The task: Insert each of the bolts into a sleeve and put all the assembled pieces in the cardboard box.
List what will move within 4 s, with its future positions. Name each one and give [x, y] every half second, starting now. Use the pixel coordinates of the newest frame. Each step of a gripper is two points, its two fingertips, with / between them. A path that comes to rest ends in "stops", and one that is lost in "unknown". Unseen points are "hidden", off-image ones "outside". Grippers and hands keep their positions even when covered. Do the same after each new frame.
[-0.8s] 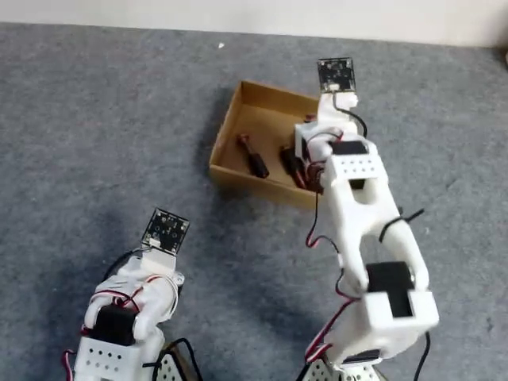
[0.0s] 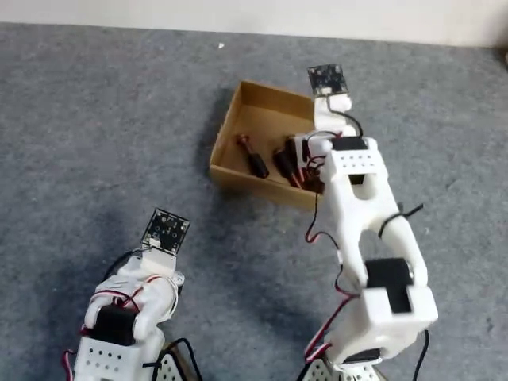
right gripper: [321, 151]/[304, 153] [325, 176]/[311, 178] [329, 202]/[318, 203] [325, 217]/[316, 217] [322, 228]/[315, 228] [336, 252]/[329, 251] [354, 279]/[348, 278] [361, 287]/[354, 285] [361, 287]/[355, 286]

